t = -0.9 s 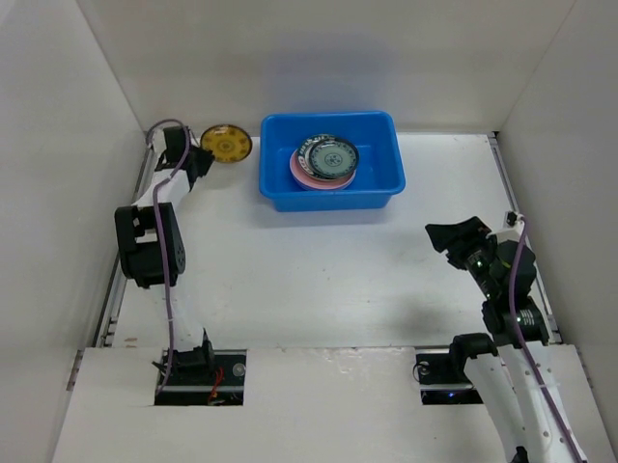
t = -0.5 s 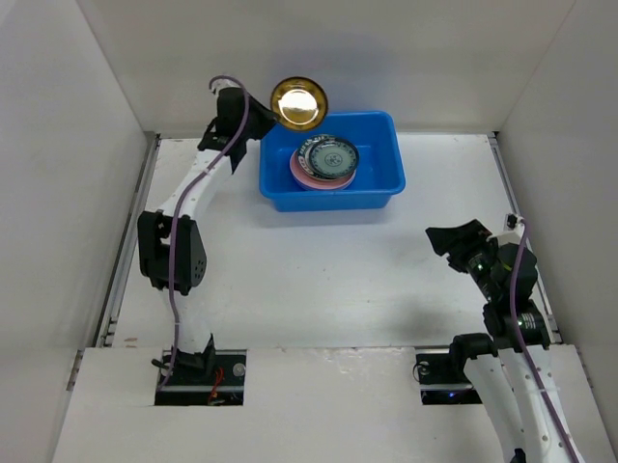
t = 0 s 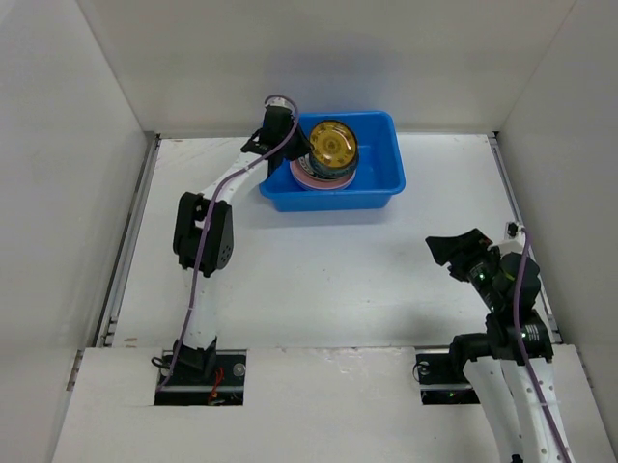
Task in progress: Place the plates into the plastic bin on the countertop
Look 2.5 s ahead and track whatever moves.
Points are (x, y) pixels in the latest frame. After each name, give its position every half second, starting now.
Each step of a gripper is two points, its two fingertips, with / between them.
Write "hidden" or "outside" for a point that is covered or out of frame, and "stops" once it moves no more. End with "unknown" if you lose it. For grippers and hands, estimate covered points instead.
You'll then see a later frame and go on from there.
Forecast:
yellow patterned plate: (332, 144) (332, 156) stops
robot's left gripper: (310, 147)/(312, 146) (307, 153)/(317, 150) (286, 129)/(319, 123) (190, 204)/(228, 191) (176, 252)/(212, 233) (168, 255)/(203, 234)
robot's right gripper: (428, 237)/(443, 247) (428, 246)/(445, 257) (431, 244)/(452, 255) (458, 235)/(490, 250) (453, 225)/(488, 241) (452, 221)/(485, 236)

